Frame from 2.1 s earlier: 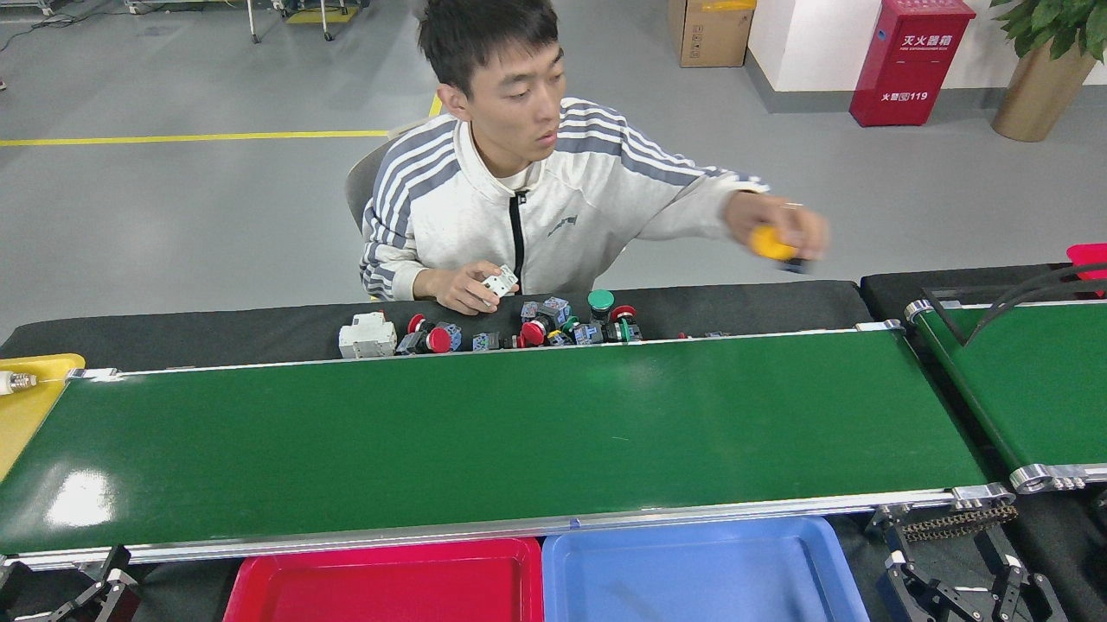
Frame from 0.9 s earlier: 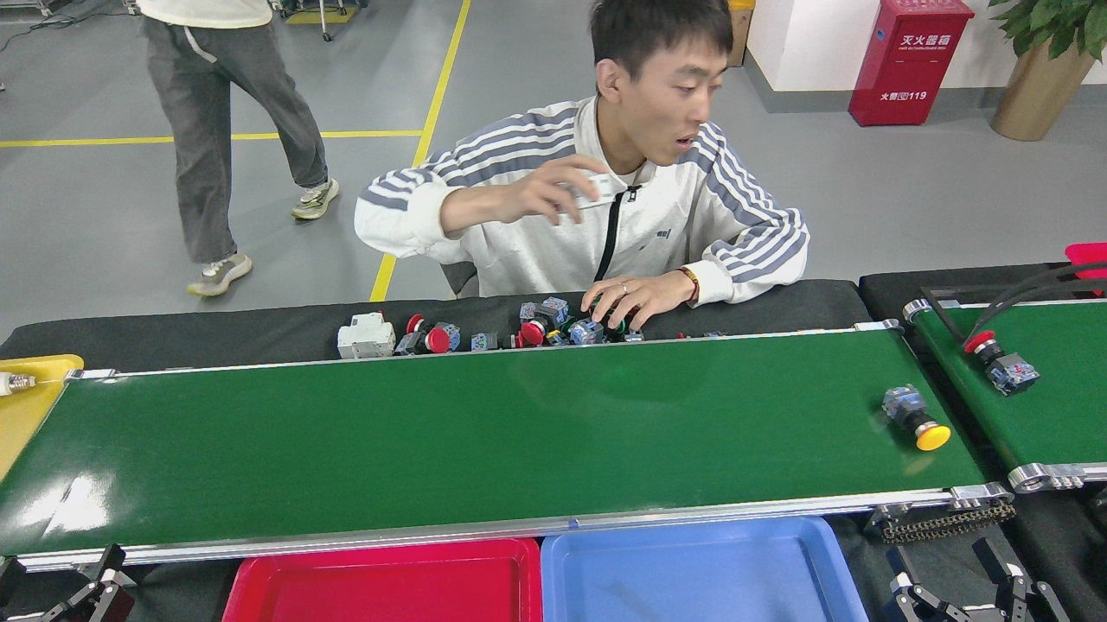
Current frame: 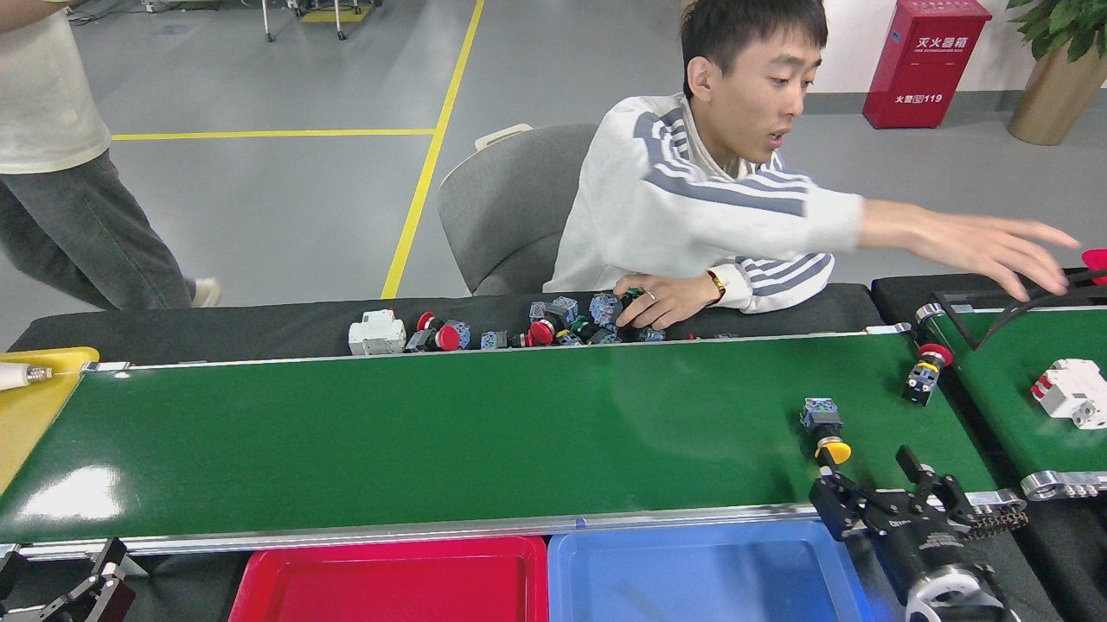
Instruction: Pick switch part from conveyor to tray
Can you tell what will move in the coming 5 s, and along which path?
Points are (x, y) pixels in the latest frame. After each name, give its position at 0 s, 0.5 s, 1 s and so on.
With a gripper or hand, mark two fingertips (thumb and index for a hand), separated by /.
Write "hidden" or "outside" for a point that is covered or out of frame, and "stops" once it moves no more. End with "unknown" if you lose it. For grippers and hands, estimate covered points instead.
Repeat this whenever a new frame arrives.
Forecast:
yellow push-button switch: (825, 428) (792, 432) (761, 408) (498, 600) hidden hidden hidden hidden hidden hidden hidden
red push-button switch: (925, 371) (901, 378) (863, 380) (827, 380) (781, 378) (748, 384) (718, 385) (681, 389) (638, 389) (601, 390) (566, 390)
white circuit breaker: (1072, 392) (1038, 397) (955, 408) (910, 413) (860, 410) (828, 413) (794, 415) (769, 419) (751, 593) hidden hidden
green push-button switch: (633, 308) (850, 250) (1088, 372) (1031, 363) (983, 361) (918, 366) (894, 368) (859, 375) (814, 372) (775, 373) (739, 373)
green push-button switch: (607, 311) (882, 246) hidden (1085, 364) (1028, 359) (999, 370) (944, 397) (904, 392) (854, 392) (815, 392) (777, 392)
red push-button switch: (643, 328) (642, 325) (642, 325) (642, 325) (647, 323) (647, 327) (832, 266) (1051, 387) (981, 383) (891, 411) (853, 411)
red push-button switch: (709, 339) (714, 339) (714, 339) (714, 339) (709, 335) (674, 328) (844, 262) (1093, 368) (1041, 368) (996, 374) (896, 401)
green push-button switch: (585, 330) (585, 328) (585, 328) (584, 328) (573, 330) (576, 330) (580, 328) (584, 327) (575, 325) (591, 325) (637, 318)
red push-button switch: (562, 313) (567, 313) (567, 313) (567, 313) (555, 314) (559, 314) (562, 314) (567, 314) (558, 315) (578, 317) (619, 308)
green push-button switch: (541, 313) (546, 313) (547, 313) (546, 313) (535, 314) (538, 314) (542, 314) (547, 314) (539, 313) (568, 296) (607, 297)
red push-button switch: (545, 328) (550, 328) (550, 328) (550, 328) (536, 330) (540, 330) (543, 330) (548, 328) (536, 332) (505, 339) (505, 339)
hand on the left: (1021, 276)/(1078, 244) (626, 268)/(652, 257) (585, 270)/(600, 263) (597, 277)/(618, 286) (609, 302)/(638, 319) (618, 287)/(637, 297) (626, 290)/(649, 301) (633, 290)/(655, 300) (605, 263)/(622, 274) (597, 267)/(602, 287) (605, 271)/(609, 290)
hand on the right: (623, 287)/(617, 323) (828, 249)/(863, 239) (1057, 321)/(1091, 352) (710, 272)/(711, 312) (694, 309)/(697, 333) (628, 311)/(652, 336) (808, 249)/(841, 273) (1025, 307)/(1076, 340) (546, 296)/(560, 332) (570, 302)/(586, 330) (612, 294)/(628, 322)
robot's left gripper: (25, 560)/(117, 548) (30, 558)/(122, 547) (30, 557)/(121, 546) (30, 553)/(121, 542) (23, 558)/(116, 546) (31, 552)/(122, 541) (33, 553)/(124, 543) (34, 558)/(125, 548) (36, 562)/(127, 553) (281, 451)/(351, 483) (467, 397)/(527, 429)
robot's right gripper: (908, 454)/(833, 456) (813, 430)/(788, 430) (764, 411)/(763, 411) (555, 515)/(519, 591) (771, 514)/(711, 535) (925, 474)/(850, 466) (833, 420)/(780, 420) (768, 418)/(767, 418) (805, 529)/(751, 576) (890, 466)/(815, 457) (842, 413)/(772, 413)

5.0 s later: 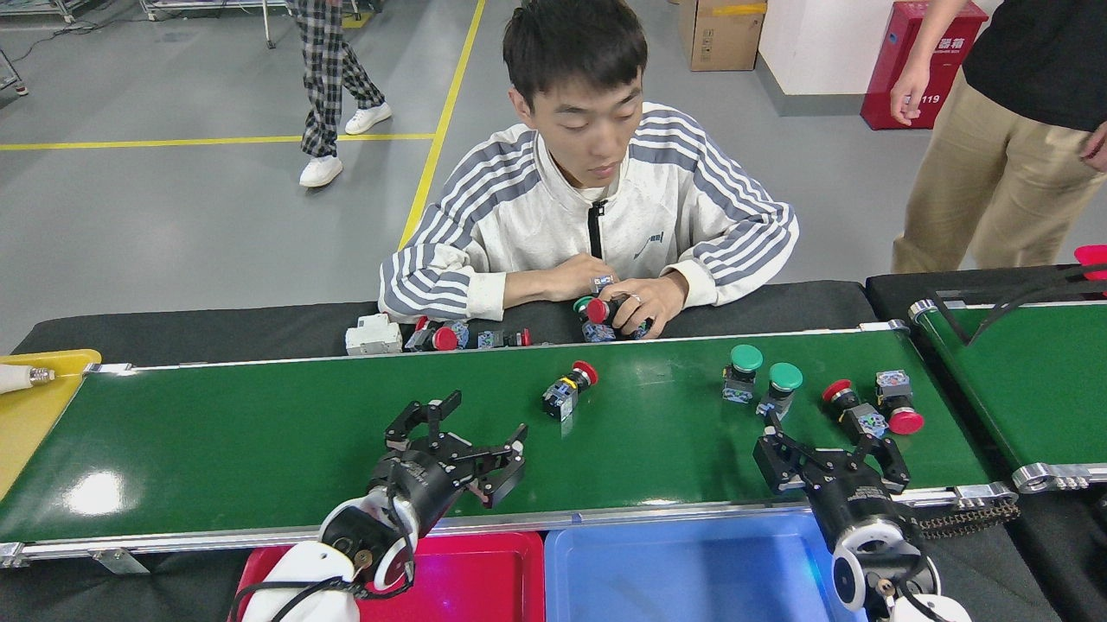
red push-button switch: (567, 390) (537, 389) (513, 393) (483, 480) (420, 605) (420, 613) (414, 617) (427, 613) stops
green push-button switch: (740, 373) (709, 375) (663, 370) (663, 362) (612, 373) (422, 559) (316, 604) (327, 599) stops
green push-button switch: (778, 392) (744, 394) (692, 394) (677, 389) (632, 402) (478, 570) (438, 582) (448, 580) stops
red push-button switch: (854, 411) (817, 410) (781, 415) (761, 419) (726, 420) (687, 422) (637, 422) (613, 425) (584, 425) (546, 427) (507, 427)
red push-button switch: (898, 401) (869, 403) (830, 406) (808, 412) (769, 415) (732, 416) (682, 417) (658, 420) (627, 422) (589, 422) (551, 423)
green push-button switch: (626, 321) (878, 243) (1007, 360) (1001, 399) (908, 394) (872, 396) (822, 393) (802, 401) (773, 400) (738, 399) (699, 397)
red push-button switch: (605, 311) (922, 241) (1059, 360) (1060, 391) (946, 411) (910, 411) (857, 410) (836, 417) (809, 418) (780, 415) (732, 416)
green push-button switch: (593, 299) (915, 264) (1024, 350) (1027, 371) (1011, 380) (945, 411) (888, 408) (869, 418) (838, 417) (804, 411) (745, 409)
red push-button switch: (505, 339) (505, 339) (507, 339) (519, 336) (525, 333) (636, 318) (623, 309) (636, 303) (700, 288) (921, 297) (1026, 409)
green push-button switch: (604, 328) (607, 327) (609, 327) (621, 327) (622, 323) (620, 320) (641, 316) (660, 316) (717, 290) (937, 279) (1071, 399)
green push-button switch: (490, 340) (491, 340) (493, 340) (505, 337) (507, 334) (597, 323) (628, 310) (655, 298) (726, 277) (973, 287) (1088, 405)
red push-button switch: (450, 337) (451, 337) (453, 335) (465, 334) (462, 333) (462, 334) (450, 337) (464, 333) stops
red push-button switch: (419, 335) (420, 335) (422, 335) (434, 332) (432, 332) (432, 332) (421, 335) (435, 332) stops
hand on the left: (605, 271)/(609, 290) (606, 271)/(623, 285) (610, 273)/(627, 287) (618, 270)/(632, 284) (530, 311)/(535, 340) (590, 306)/(595, 327) (608, 308)/(604, 328) (627, 293)/(641, 328) (637, 291)/(654, 325) (642, 293)/(664, 319) (646, 289)/(666, 309)
hand on the right: (600, 297)/(616, 325) (866, 232)/(899, 255) (1028, 304)/(1074, 332) (691, 282)/(683, 301) (622, 304)/(608, 327) (611, 296)/(616, 310) (630, 301)/(646, 331) (639, 284)/(658, 322) (694, 270)/(718, 301) (909, 284)/(951, 297) (1024, 388)/(1067, 382)
robot's left gripper: (464, 399)/(524, 431) (484, 380)/(543, 405) (508, 392)/(510, 393) (497, 467)/(502, 475) (349, 537)/(398, 589) (137, 543)/(219, 533) (129, 525)/(211, 515) (111, 530)/(194, 521) stops
robot's right gripper: (844, 416)/(774, 416) (791, 385)/(725, 389) (682, 381)/(652, 386) (669, 382)/(666, 383) (624, 386)/(621, 387) (490, 508)/(439, 579) (706, 477)/(636, 499) (892, 476)/(813, 461) (855, 434)/(780, 426) (849, 417)/(776, 410) (779, 405)/(773, 404)

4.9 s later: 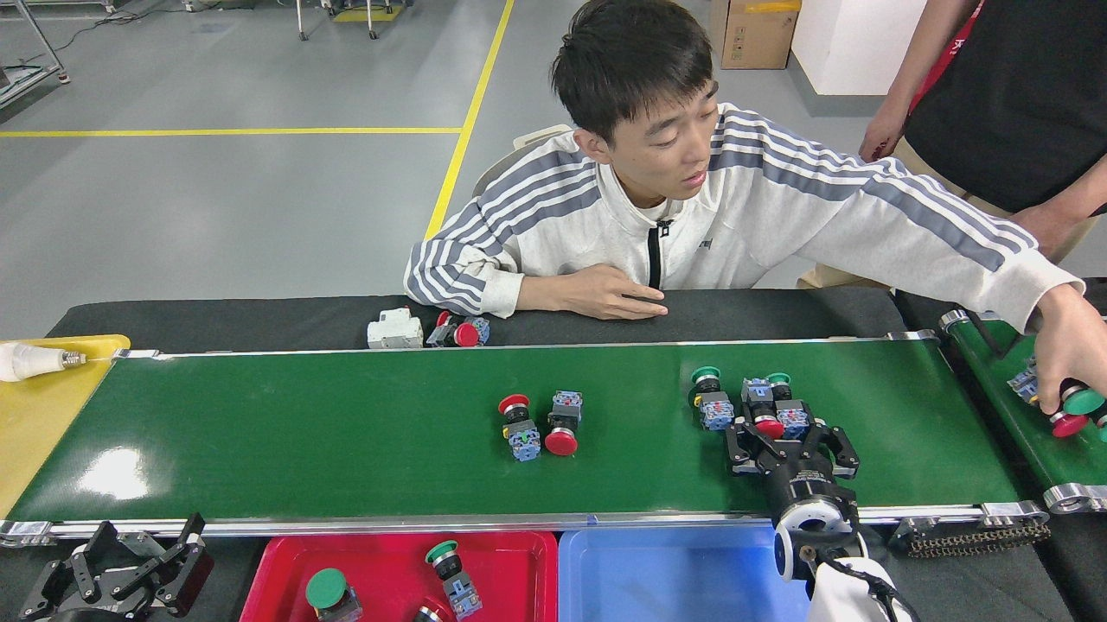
red push-button switch: (431, 613) (428, 613) (398, 614) hidden hidden (372, 615) hidden hidden hidden hidden hidden
white circuit breaker: (394, 330) (392, 330) (389, 331) (367, 337) (368, 337) (397, 334) (420, 331) (433, 329) (429, 329) (423, 330) (400, 330)
green push-button switch: (332, 596) (330, 597) (327, 599) (316, 608) (316, 603) (332, 602) (347, 595) (356, 588) (351, 589) (346, 593) (328, 604)
green push-button switch: (453, 579) (451, 579) (429, 580) (401, 587) (403, 587) (411, 583) (426, 577) (437, 572) (434, 573) (428, 576) (408, 584)
red push-button switch: (519, 427) (478, 428) (436, 429) (383, 437) (341, 441) (336, 445) (376, 544) (397, 601) (392, 605) (387, 606) (365, 616)
red push-button switch: (562, 423) (521, 423) (481, 424) (428, 430) (388, 434) (379, 424) (367, 451) (345, 462) (306, 462) (262, 465) (190, 477)
green push-button switch: (711, 397) (670, 397) (630, 398) (578, 399) (540, 401) (516, 402) (498, 401) (475, 400) (437, 401) (396, 403) (331, 412)
red push-button switch: (761, 408) (657, 435) (550, 541) hidden hidden hidden hidden hidden hidden hidden hidden
green push-button switch: (787, 404) (639, 420) (517, 517) (451, 580) (453, 579) (462, 576) (475, 572) (485, 569) (482, 570) (475, 573) (456, 578)
red push-button switch: (1050, 403) (964, 425) (895, 439) (834, 435) (793, 437) (767, 443) (754, 441) (725, 407) (661, 391) (603, 396) (540, 399)
green push-button switch: (1076, 399) (1058, 400) (979, 421) (872, 429) (829, 432) (803, 432) (786, 429) (762, 414) (677, 423) (543, 505) hidden
green push-button switch: (1100, 415) (1057, 380) (1028, 373) (961, 383) (889, 418) (865, 425) (847, 432) (828, 425) (793, 415) (750, 413) (686, 409)
red push-button switch: (472, 332) (470, 332) (467, 333) (452, 333) (520, 308) (531, 306) (699, 269) (967, 362) (1010, 438) (927, 437) (860, 426)
red push-button switch: (441, 330) (439, 330) (436, 331) (427, 335) (548, 325) (550, 322) (718, 287) (983, 342) (1076, 393) (1008, 408) (902, 418)
yellow push-button switch: hidden hidden hidden hidden (585, 332) (573, 332) (583, 332) (595, 332) (593, 332) (681, 323) (871, 358)
hand on the left: (647, 290)/(668, 311) (642, 286)/(661, 303) (552, 272)/(541, 289) (474, 329)/(439, 348) (397, 294)/(376, 312) (424, 335)/(399, 341) (447, 342)/(419, 345) (461, 339)/(431, 343) (456, 340)/(427, 343) (449, 340)/(420, 344) (429, 334)/(401, 336)
hand on the right: (1048, 408)/(1090, 394) (963, 336)/(1008, 351) (753, 296)/(763, 321) (595, 292)/(580, 317) (517, 307)/(527, 333) (518, 303)/(529, 332) (692, 265)/(702, 293) (949, 307)/(971, 348) (803, 326)/(810, 358) (674, 301)/(673, 324) (857, 345)/(897, 371)
robot's left gripper: (114, 529)/(196, 522) (145, 509)/(226, 508) (234, 467)/(307, 478) (313, 474)/(382, 490) (297, 452)/(365, 461) (330, 443)/(333, 443) (360, 539)/(411, 588) (281, 520)/(345, 547) (205, 500)/(278, 506) (208, 471)/(277, 479) (173, 480)/(244, 482)
robot's right gripper: (780, 405)/(773, 405) (720, 387)/(714, 388) (504, 511)/(467, 594) (729, 459)/(661, 482) (879, 493)/(802, 489) (816, 456)/(744, 463) (816, 463)/(745, 471) (784, 406)/(743, 411) (706, 394)/(701, 395) (502, 507)/(452, 582) (710, 467)/(641, 492)

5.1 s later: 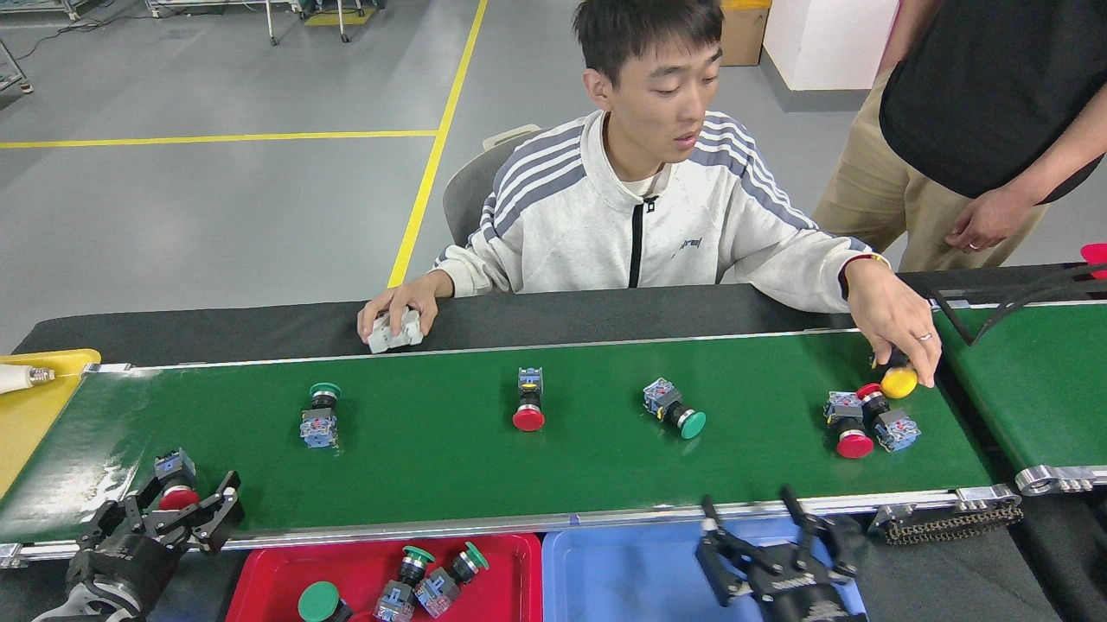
white circuit breaker: (394, 330) (842, 198) hidden (1059, 441) (997, 435) (878, 409) (787, 391) (767, 401) (783, 422) (765, 429) (714, 429)
green push-button switch: (323, 606) (335, 600) (365, 584) (367, 585) (358, 589) (311, 607) (275, 620) (290, 614) (329, 601) (365, 614) (361, 618)
green push-button switch: (403, 586) (415, 581) (441, 569) (440, 570) (422, 575) (376, 590) (341, 601) (354, 595) (390, 584) (408, 582) (399, 585)
red push-button switch: (360, 619) (371, 617) (398, 608) (398, 612) (387, 614) hidden hidden hidden hidden hidden hidden
red push-button switch: (176, 480) (178, 469) (315, 521) (339, 542) (335, 554) (289, 583) (253, 607) (267, 596) (310, 571) (322, 558) (313, 562)
green push-button switch: (320, 415) (303, 410) (306, 394) (271, 394) (222, 401) (112, 441) (18, 478) (59, 458) (274, 523) (345, 576) (344, 590)
green push-button switch: (451, 579) (461, 575) (488, 567) (487, 568) (470, 575) (426, 587) (393, 594) (404, 588) (439, 580) (455, 576) (446, 578)
red push-button switch: (529, 399) (509, 399) (505, 394) (469, 394) (421, 396) (327, 418) (244, 442) (224, 438) (243, 414) (232, 404) (184, 410)
green push-button switch: (675, 408) (653, 411) (647, 413) (614, 410) (531, 516) (461, 599) (429, 615) (442, 611) (480, 607) stops
red push-button switch: (848, 423) (828, 430) (825, 446) (784, 445) (732, 440) (641, 433) (562, 432) (540, 436) (552, 431) (531, 398) (484, 394)
red push-button switch: (887, 416) (869, 426) (867, 442) (826, 441) (774, 435) (680, 425) (601, 422) (579, 426) (597, 425) (582, 415) (511, 428)
yellow push-button switch: (894, 370) (873, 380) (877, 396) (839, 394) (789, 389) (695, 379) (615, 375) (595, 379) (609, 385) (596, 378) (528, 389)
hand on the left: (424, 332)/(396, 333) (843, 208)/(888, 181) outside (675, 245)/(694, 247) (624, 269)/(638, 276) (531, 281)/(546, 293) (457, 284)/(473, 298) (460, 287)/(476, 300) (508, 279)/(520, 294) (530, 277)/(539, 292) (522, 276)/(532, 293)
hand on the right: (880, 359)/(927, 384) (695, 288)/(689, 312) (721, 311)/(711, 335) (744, 303)/(739, 331) (738, 290)/(746, 316) (627, 286)/(639, 296) outside outside outside outside outside
robot's left gripper: (167, 481)/(238, 481) (193, 470)/(197, 470) (293, 511)/(348, 548) (262, 497)/(326, 522) (130, 500)/(208, 494) (62, 485)/(140, 474) (3, 497)/(78, 474) (49, 476)/(62, 472) (236, 508)/(293, 543) (251, 513)/(314, 542) (81, 530)/(165, 524)
robot's right gripper: (758, 481)/(686, 496) (751, 408)/(681, 420) (672, 402)/(615, 425) (611, 402)/(601, 407) (519, 486)/(470, 555) (651, 444)/(584, 477) (707, 437)/(634, 451) (594, 434)/(532, 469) (619, 427)/(556, 456) (588, 405)/(583, 407) (527, 412)/(526, 413)

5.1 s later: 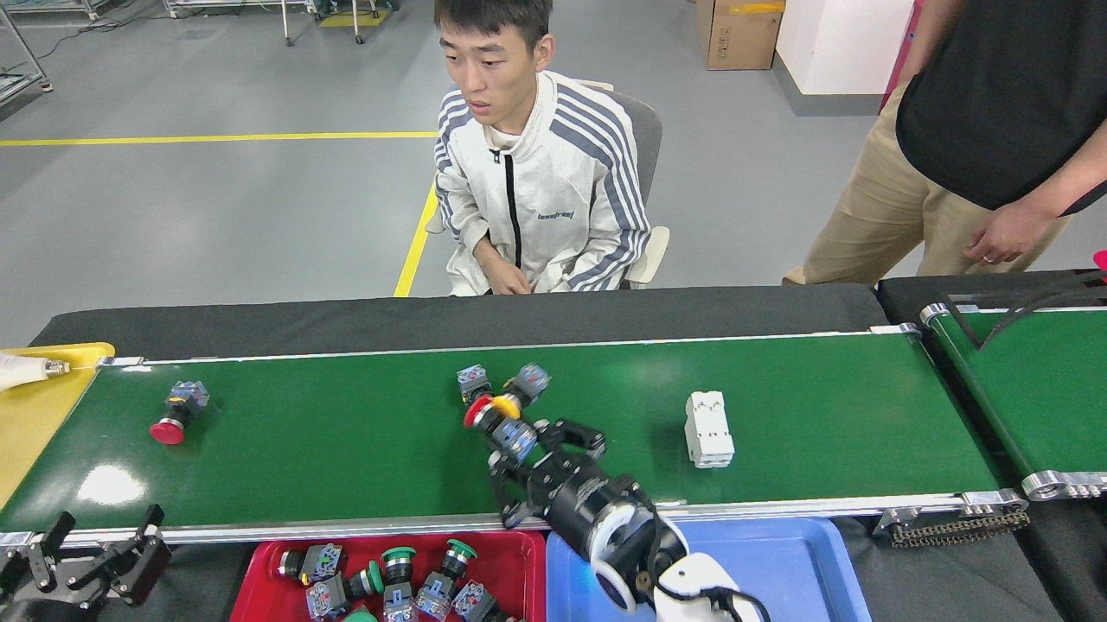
white circuit breaker: hidden (767, 618) (687, 617) (714, 607) (751, 615) (766, 619) (764, 617) (755, 615) stops
white circuit breaker: (707, 428) (632, 425) (515, 432) (486, 439) (489, 443) (467, 447) (422, 455) (369, 466) (319, 477) (282, 480) (238, 487)
green push-button switch: (398, 586) (366, 593) (307, 613) (312, 611) (344, 602) (358, 598) (354, 599) (345, 602) stops
red push-button switch: (311, 563) (277, 585) (225, 620) (231, 618) (257, 603) (268, 597) (264, 600) (255, 605) (248, 609) (254, 606) (256, 605)
green push-button switch: (343, 591) (313, 605) hidden hidden (315, 612) stops
green push-button switch: (445, 579) (410, 590) (364, 605) (367, 603) (396, 597) (408, 594) (406, 596) stops
red push-button switch: (178, 411) (95, 441) hidden hidden hidden hidden hidden hidden hidden hidden hidden
green push-button switch: (483, 606) (448, 610) (393, 620) (397, 620) (431, 615) (445, 613) (442, 615) stops
red push-button switch: (477, 394) (405, 406) (280, 447) (251, 452) (262, 435) (244, 432) (202, 439) (146, 453) (96, 466) (64, 467) (23, 473)
red push-button switch: (502, 430) (467, 596) hidden hidden hidden hidden hidden hidden hidden hidden hidden
yellow push-button switch: (519, 390) (401, 497) (285, 542) (272, 546) (273, 529) (248, 526) (201, 534) (142, 550) (81, 567) (179, 604) hidden
hand on the left: (521, 276)/(531, 294) (479, 282)/(490, 298) (390, 299)/(402, 314) (396, 297)/(408, 312) (445, 287)/(457, 303) (465, 283)/(477, 299) (463, 285)/(475, 299) (451, 286)/(462, 302) (441, 288)/(451, 304) (447, 287)/(458, 303) (381, 306)/(375, 315)
robot's left gripper: (71, 517)/(154, 511) (9, 468)/(90, 454) outside outside (194, 527)/(225, 540) (218, 614)/outside outside/(168, 618) (62, 605)/(151, 594) (58, 567)/(105, 557) (137, 591)/(162, 594) outside
robot's right gripper: (502, 433)/(500, 434) (430, 547)/outside (659, 459)/(591, 483) (782, 468)/(708, 476) (894, 491)/(813, 485) (901, 489)/(819, 483) (896, 487)/(815, 483) (888, 483)/(808, 480) (875, 479)/(796, 480) stops

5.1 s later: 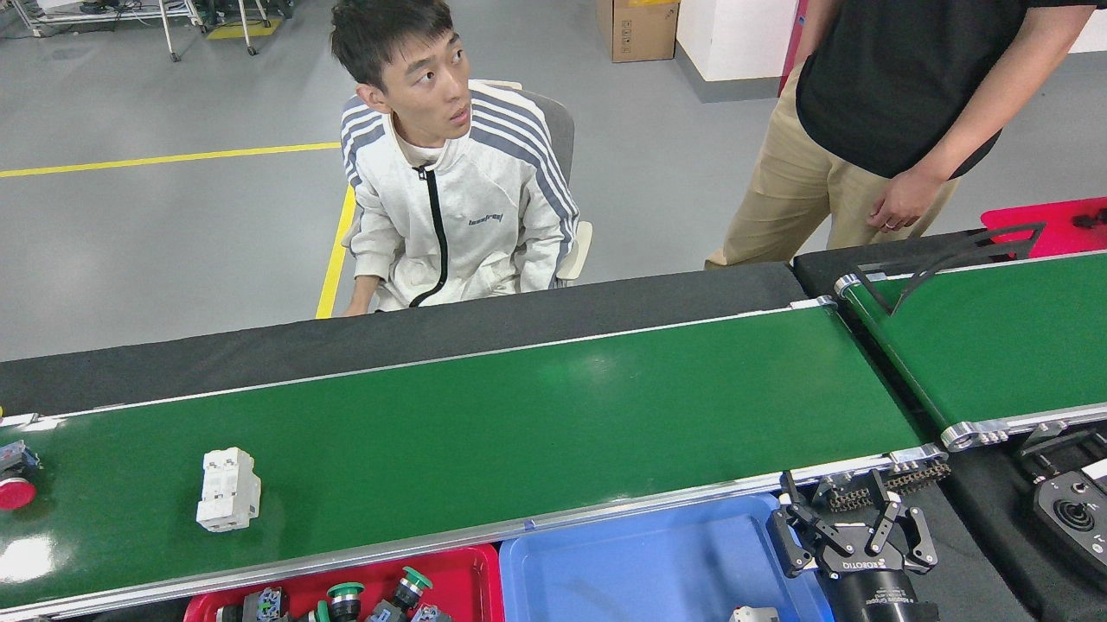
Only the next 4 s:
white circuit breaker: (228, 489) (181, 500) (123, 515) (69, 525) (155, 535) (394, 554) (569, 573) (711, 568) (720, 570)
green push-button switch: (344, 601) (340, 603) (331, 607) (327, 608) (328, 608) (332, 607) (342, 604) (361, 597) (370, 596)
red push-button switch: (256, 605) (252, 607) (243, 611) (239, 613) (241, 612) (247, 610) (253, 606) (272, 596) (282, 589)
green push-button switch: (400, 598) (396, 599) (389, 600) (386, 601) (387, 601) (390, 600) (398, 598) (414, 592) (422, 589)
hand on the left: (363, 311)/(353, 318) outside outside outside outside outside outside outside (93, 328)/(73, 349)
robot's left gripper: outside outside (24, 583)/(108, 584) (45, 540)/(98, 535) (101, 514)/(103, 514) (417, 541)/(427, 546) (487, 552)/(548, 591) (173, 550)/(253, 543) (12, 620)/(110, 604)
robot's right gripper: (870, 473)/(790, 475) (867, 474)/(788, 476) (857, 475)/(779, 478) (844, 477)/(766, 482) (843, 476)/(765, 481) (862, 459)/(781, 466) (879, 451)/(802, 462) (900, 475)/(822, 484) (896, 481)/(817, 490)

